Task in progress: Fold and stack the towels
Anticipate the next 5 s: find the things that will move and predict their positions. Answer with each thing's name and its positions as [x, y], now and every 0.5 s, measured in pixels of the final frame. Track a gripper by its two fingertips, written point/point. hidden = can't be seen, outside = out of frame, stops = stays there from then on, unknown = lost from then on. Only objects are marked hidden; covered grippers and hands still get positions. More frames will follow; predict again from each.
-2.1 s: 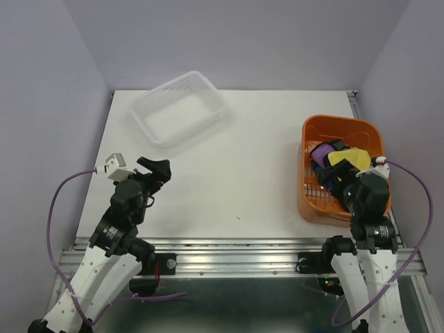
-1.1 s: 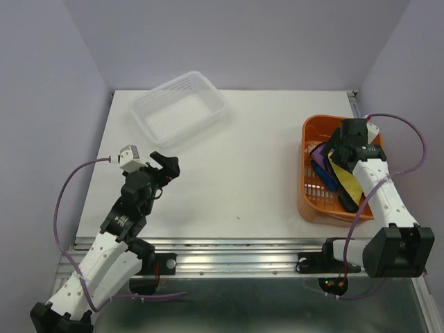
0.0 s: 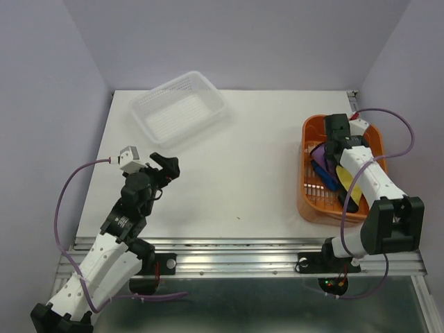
yellow and black towel: [348, 176] [352, 172] [326, 114] [250, 126] [230, 179] [234, 184] stops
robot's left gripper: [157, 168]/[176, 158] [157, 168]/[176, 158] [158, 168]/[176, 158] [161, 170]/[179, 160] [165, 177]/[183, 166] [194, 196]/[212, 190] [202, 199]/[217, 196] [213, 193]/[213, 193] [212, 187]/[212, 187] [208, 190]/[208, 190] [207, 189]/[207, 189]
robot's right gripper: [337, 158]/[343, 161] [350, 140]/[350, 140] [340, 59]/[340, 59] [229, 83]/[229, 83] [251, 156]/[271, 158] [252, 162]/[276, 164] [254, 166]/[278, 168] [257, 167]/[281, 169] [256, 172]/[278, 176] [250, 168]/[268, 174] [260, 163]/[269, 167]

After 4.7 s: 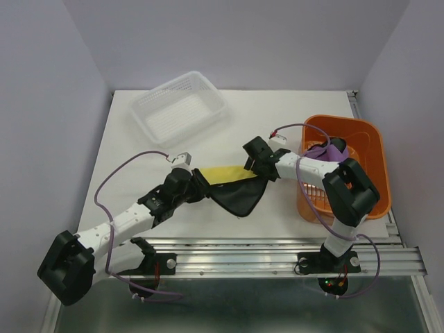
yellow and black towel: [233, 186] [236, 181] [238, 176] [237, 183] [236, 185] [233, 177] [232, 179] [233, 185] stops
robot's left gripper: [207, 189]/[207, 189] [206, 189]/[206, 189] [204, 164]/[204, 164] [205, 170]/[205, 170] [204, 155]/[204, 155] [197, 141]/[197, 141] [192, 158]/[192, 158] [194, 186]/[194, 186] [195, 195]/[195, 195] [189, 203]/[199, 196] [184, 195]/[201, 186]
robot's right gripper: [252, 166]/[269, 174] [265, 162]/[267, 162] [267, 140]/[267, 140] [268, 155]/[268, 155] [267, 151]/[267, 151] [262, 142]/[262, 142] [260, 158]/[260, 158] [259, 174]/[259, 174] [265, 188]/[265, 188] [259, 191]/[269, 194] [260, 193]/[274, 197]

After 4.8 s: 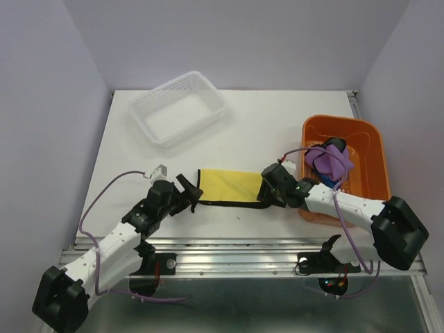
yellow and black towel: [234, 188] [234, 188] [234, 188] [233, 189] [231, 190] [229, 191] [228, 190] [227, 189] [224, 189] [219, 190] [217, 190]
robot's left gripper: [185, 201]/[201, 191] [186, 191]/[204, 182] [194, 191]/[203, 187] [197, 191]/[197, 191] [193, 193]/[193, 193] [190, 195]/[192, 194] [187, 195]/[194, 191] [193, 191]/[196, 190] [198, 190]/[198, 190] stops
robot's right gripper: [258, 196]/[271, 200] [252, 185]/[275, 190] [240, 187]/[262, 191] [247, 195]/[269, 200] [253, 189]/[276, 194] [259, 194]/[270, 196] [261, 194]/[265, 195] [263, 190]/[264, 190] [240, 181]/[241, 181] [216, 188]/[217, 188] [206, 188]/[207, 188]

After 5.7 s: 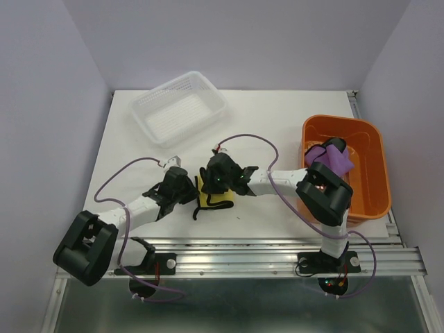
yellow and black towel: [215, 189] [215, 189] [215, 189] [218, 188] [224, 184] [220, 177] [216, 153] [208, 121] [192, 89] [193, 91] [196, 100]
robot's left gripper: [197, 192]/[198, 191] [186, 192]/[197, 186] [185, 196]/[203, 188] [197, 194]/[208, 190] [210, 187]/[210, 187] [207, 178]/[207, 178] [206, 152]/[206, 152] [202, 118]/[202, 118] [186, 73]/[186, 73] [190, 78]/[190, 78] [196, 91]/[196, 91]
robot's right gripper: [202, 189]/[206, 189] [198, 190]/[211, 189] [207, 181]/[228, 181] [221, 183]/[243, 185] [228, 183]/[250, 185] [240, 181]/[263, 183] [251, 173]/[274, 178] [256, 174]/[279, 179] [260, 173]/[284, 178] [263, 174]/[287, 179] [265, 174]/[289, 180]

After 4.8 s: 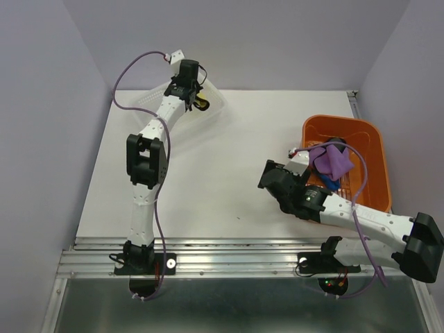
yellow and black towel: [195, 98] [198, 104] [198, 107] [196, 108] stops
purple and black towel: [330, 159] [330, 159] [330, 159] [330, 159] [330, 159] [330, 159] [330, 159] [329, 159] [323, 145] [296, 121] [227, 168]
robot's left gripper: [192, 87]/[192, 87] [197, 94]/[197, 94] [192, 102]/[192, 102] [186, 114]/[196, 110] [174, 106]/[193, 98] [174, 109]/[196, 102] [180, 149]/[201, 143] [181, 154]/[202, 148] [186, 156]/[206, 151] [186, 159]/[206, 153] [169, 173]/[188, 162]
robot's right gripper: [265, 174]/[289, 180] [266, 174]/[290, 180] [266, 174]/[290, 180] [266, 174]/[290, 180] [267, 173]/[291, 180] [275, 161]/[300, 169] [313, 137]/[339, 145] [329, 150]/[347, 156] [339, 126]/[339, 127] [283, 83]/[283, 83] [222, 119]/[226, 118]

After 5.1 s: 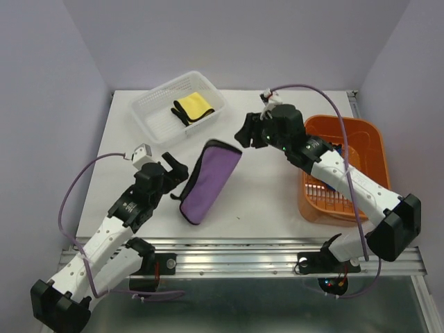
purple and black towel: [209, 180] [217, 198] [220, 196] [222, 195] [221, 195] [221, 194] [221, 195] [221, 195] [220, 195] [219, 179] [219, 156]
robot's left gripper: [167, 178]/[186, 167] [168, 199]/[187, 186] [174, 200]/[187, 191] [186, 187]/[186, 187] [181, 183]/[181, 183] [180, 183]/[180, 183] [179, 185]/[179, 185] [179, 185]/[179, 185] [180, 183]/[180, 183] [182, 171]/[182, 171] [177, 145]/[177, 145]
robot's right gripper: [233, 135]/[248, 132] [239, 155]/[261, 151] [234, 160]/[255, 156] [235, 160]/[257, 157] [234, 160]/[253, 157] [239, 160]/[250, 158] [240, 162]/[248, 162] [238, 165]/[246, 165] [243, 167]/[243, 167] [245, 154]/[245, 154] [261, 130]/[261, 130]

